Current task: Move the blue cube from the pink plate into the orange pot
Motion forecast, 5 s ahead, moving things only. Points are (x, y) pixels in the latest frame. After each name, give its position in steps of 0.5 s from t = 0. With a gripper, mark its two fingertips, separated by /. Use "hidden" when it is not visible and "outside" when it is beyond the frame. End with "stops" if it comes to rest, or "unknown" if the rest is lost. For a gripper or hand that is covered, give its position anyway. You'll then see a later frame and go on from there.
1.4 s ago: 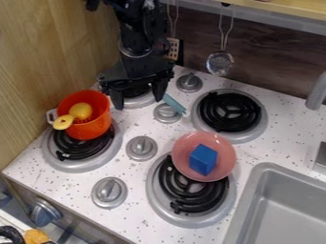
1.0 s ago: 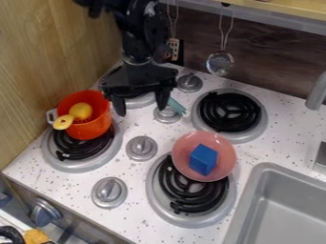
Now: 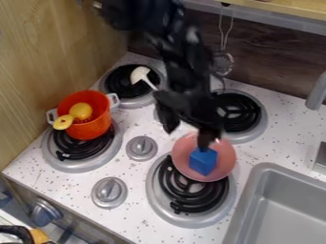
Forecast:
blue cube: (203, 159) (203, 159) (203, 159) (201, 160) (202, 156) (177, 137) (134, 108) (96, 97) (77, 104) (89, 117) (90, 119)
black robot gripper: (169, 132)/(203, 150) (173, 142)/(207, 160) (177, 152)/(211, 170) (181, 160)/(212, 176) (185, 158)/(212, 171) (162, 140)/(187, 151) (120, 112)/(145, 121) (82, 102)/(107, 109) (63, 111)/(88, 116) (61, 107)/(96, 116) (84, 98)/(119, 108)

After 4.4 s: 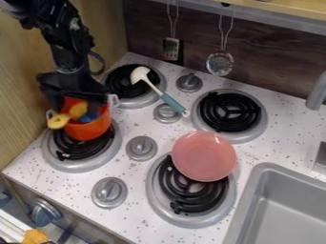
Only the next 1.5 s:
black robot gripper: (58, 109)/(93, 118) (77, 99)/(111, 108) (114, 95)/(148, 106) (151, 90)/(185, 103)

